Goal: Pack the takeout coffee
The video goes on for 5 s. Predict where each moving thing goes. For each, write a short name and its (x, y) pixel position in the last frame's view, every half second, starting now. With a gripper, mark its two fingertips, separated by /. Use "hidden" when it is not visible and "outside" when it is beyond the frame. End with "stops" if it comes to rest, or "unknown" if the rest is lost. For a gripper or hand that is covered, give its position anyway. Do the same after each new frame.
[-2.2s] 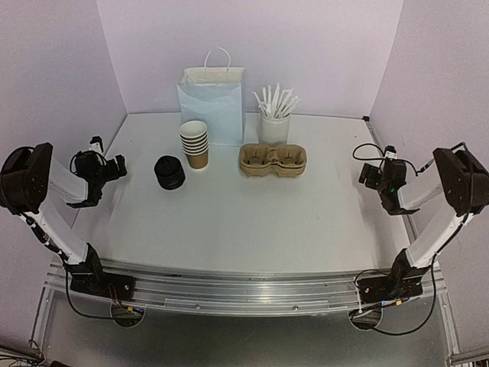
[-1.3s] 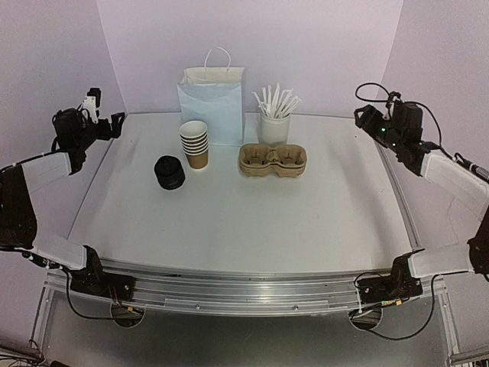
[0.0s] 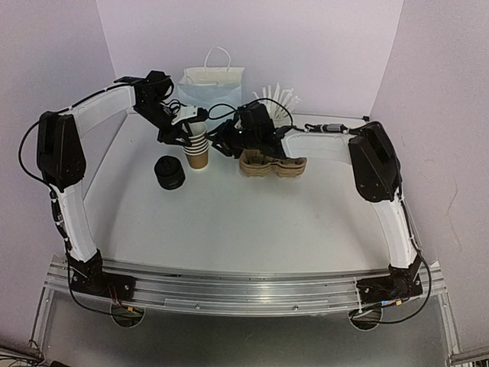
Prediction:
brown paper cup: (194, 137) (193, 137) (193, 136) (191, 136) (191, 127) (186, 116) (183, 135) (197, 190) (206, 196) stops
left gripper: (191, 144)/(193, 134) (192, 141)/(193, 134) (192, 139)/(193, 135) (192, 138)/(192, 135) (191, 129)/(191, 126) (184, 118)/(183, 115) (177, 138)/(177, 134) (190, 192)/(191, 188) (199, 196)/(201, 191) (172, 173)/(175, 152) (160, 165)/(159, 142)
right gripper: (212, 144)/(204, 136) (210, 145)/(204, 137) (209, 147)/(203, 137) (206, 145)/(199, 137) (206, 146)/(199, 137) (207, 147)/(201, 138) (215, 147)/(207, 139) (229, 148)/(220, 141) (237, 154)/(228, 148) stops

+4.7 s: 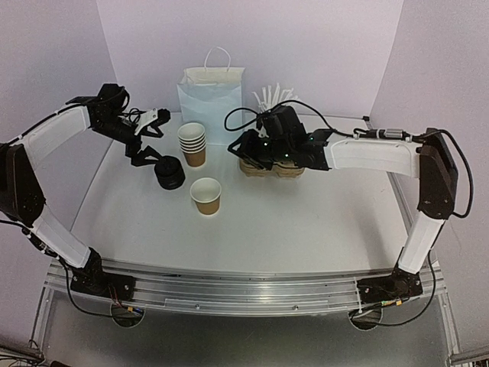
black plastic lid: (168, 167) (168, 167) (168, 167) (168, 167) (170, 173) (170, 175) (170, 172) (169, 165) (167, 159) (190, 175) (204, 185)
left gripper: (160, 161)/(163, 135) (160, 167)/(157, 145) (164, 171)/(165, 150) (166, 171)/(167, 153) (165, 169)/(167, 156) (164, 168)/(166, 162) (166, 162)/(167, 160) (165, 155)/(167, 153) (164, 149)/(165, 147) (187, 163)/(189, 160) (201, 171)/(202, 168)
right gripper: (237, 155)/(228, 149) (237, 155)/(227, 149) (236, 157)/(226, 151) (236, 157)/(226, 151) (236, 158)/(226, 151) (236, 158)/(226, 153) (235, 161)/(225, 155) (235, 161)/(225, 156) (235, 161)/(224, 156) (236, 166)/(226, 161) (238, 169)/(228, 163)

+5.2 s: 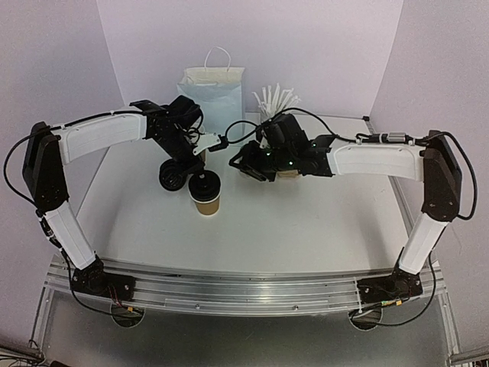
brown paper cup: (206, 196) (206, 196) (206, 196) (206, 197) (205, 197) (205, 198) (204, 199) (202, 202) (200, 205) stops
black plastic lid: (205, 185) (206, 189) (205, 189) (205, 190) (204, 191) (203, 192) (203, 193) (201, 196) (198, 199) stops
left gripper: (202, 171)/(203, 168) (202, 177)/(205, 173) (202, 177)/(205, 171) (202, 177)/(205, 171) (200, 179)/(202, 174) (198, 181)/(201, 177) (200, 183)/(202, 180) (202, 184)/(205, 182) (202, 181)/(205, 178) (175, 207)/(179, 187) (177, 214)/(180, 194)
right gripper: (238, 169)/(228, 164) (237, 171)/(227, 164) (227, 179)/(219, 174) (221, 188)/(216, 182) (219, 190)/(215, 183) (218, 190)/(214, 184) (216, 191)/(213, 185) (215, 194)/(211, 188) (212, 193)/(206, 188) stops

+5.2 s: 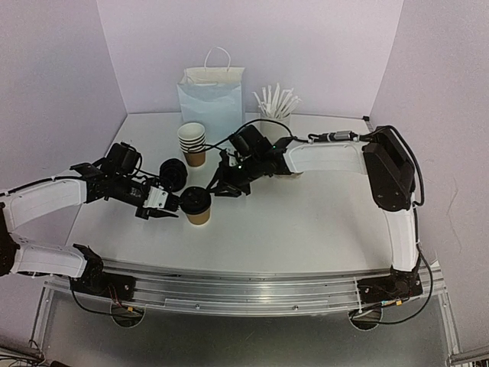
left gripper: (178, 216)/(182, 198) (178, 217)/(183, 200) (177, 218)/(185, 201) (177, 219)/(185, 201) (177, 220)/(184, 200) (177, 222)/(183, 199) (179, 217)/(184, 194) (185, 211)/(187, 188) (191, 210)/(193, 189) (193, 208)/(195, 188) (193, 210)/(197, 191)
right gripper: (211, 193)/(206, 190) (211, 192)/(206, 188) (211, 191)/(207, 187) (212, 191)/(207, 187) (212, 191)/(208, 188) (213, 192)/(210, 190) (213, 191)/(210, 189) (214, 197)/(210, 192) (212, 203)/(210, 199) stops

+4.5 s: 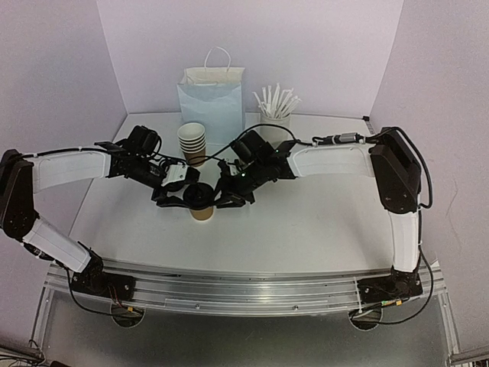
brown paper cup: (200, 203) (198, 204) (196, 204) (195, 203) (194, 203) stops
black plastic lid: (199, 196) (196, 197) (194, 198) (193, 197) (192, 197) stops
left gripper: (193, 208)/(196, 188) (193, 210)/(197, 191) (192, 212)/(197, 193) (192, 212)/(196, 193) (191, 211)/(196, 192) (190, 211)/(194, 190) (177, 204)/(180, 179) (160, 194)/(158, 167) (159, 195)/(151, 170) stops
right gripper: (212, 204)/(211, 199) (210, 203)/(209, 199) (208, 202)/(208, 199) (208, 202)/(207, 199) (208, 200)/(207, 198) (209, 190)/(206, 188) (207, 184)/(198, 181) (200, 193)/(182, 185) (192, 209)/(175, 195) (193, 212)/(179, 193) (193, 213)/(177, 194)

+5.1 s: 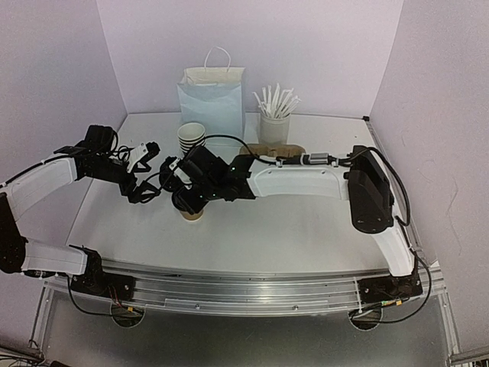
brown paper cup: (190, 203) (197, 187) (240, 124) (339, 119) (337, 145) (336, 149) (335, 148) (335, 148) (335, 148) (335, 148) hidden
black plastic lid: (187, 197) (195, 179) (241, 113) (340, 111) (339, 137) (338, 142) (338, 141) (338, 141) hidden hidden hidden
left gripper: (160, 193)/(151, 169) (161, 191)/(151, 167) (162, 190)/(152, 167) (164, 191)/(154, 168) (164, 189)/(155, 166) (163, 183)/(156, 160) (164, 173)/(159, 152) (178, 150)/(176, 132) (185, 147)/(186, 132) (187, 145)/(188, 136) (187, 143)/(187, 138)
right gripper: (193, 214)/(177, 194) (198, 198)/(184, 177) (240, 128)/(236, 104) (334, 120)/(336, 96) (333, 140)/(335, 120) (330, 144)/(329, 124) (325, 128)/(327, 108) (278, 118)/(272, 109) (231, 133)/(221, 127) (213, 142)/(205, 135) (208, 145)/(201, 139)

